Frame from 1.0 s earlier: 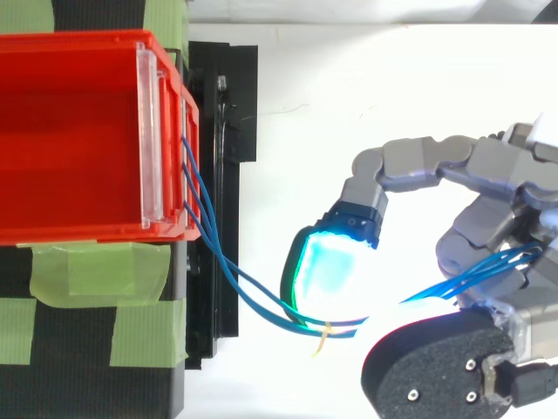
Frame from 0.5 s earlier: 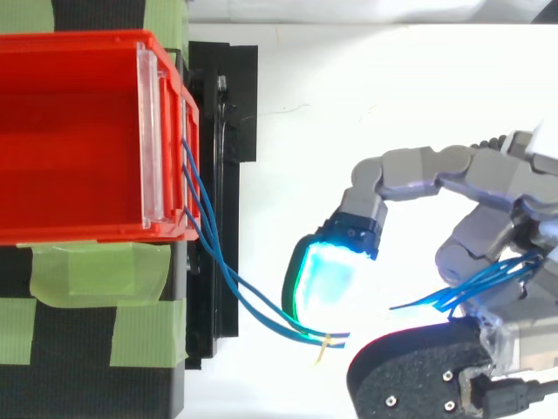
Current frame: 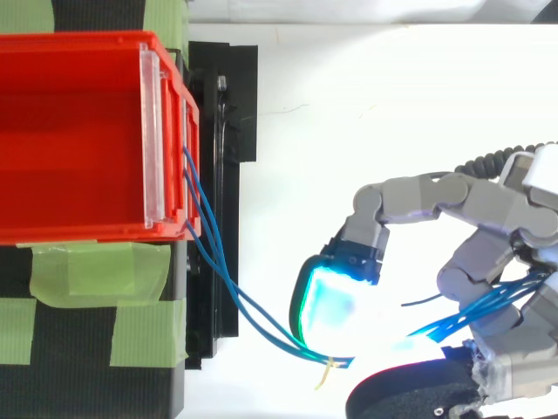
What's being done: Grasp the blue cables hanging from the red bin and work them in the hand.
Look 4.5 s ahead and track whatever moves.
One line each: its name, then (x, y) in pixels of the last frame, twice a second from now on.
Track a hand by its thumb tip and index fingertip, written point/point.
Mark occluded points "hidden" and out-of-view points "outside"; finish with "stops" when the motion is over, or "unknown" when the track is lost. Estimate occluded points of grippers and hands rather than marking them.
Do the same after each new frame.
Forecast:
blue cable bundle: (337, 358) (341, 378) (347, 389) (351, 394) stops
robot hand: (356, 384)/(328, 351) (352, 394)/(332, 371) (358, 404)/(343, 384) (364, 411)/(351, 391) stops

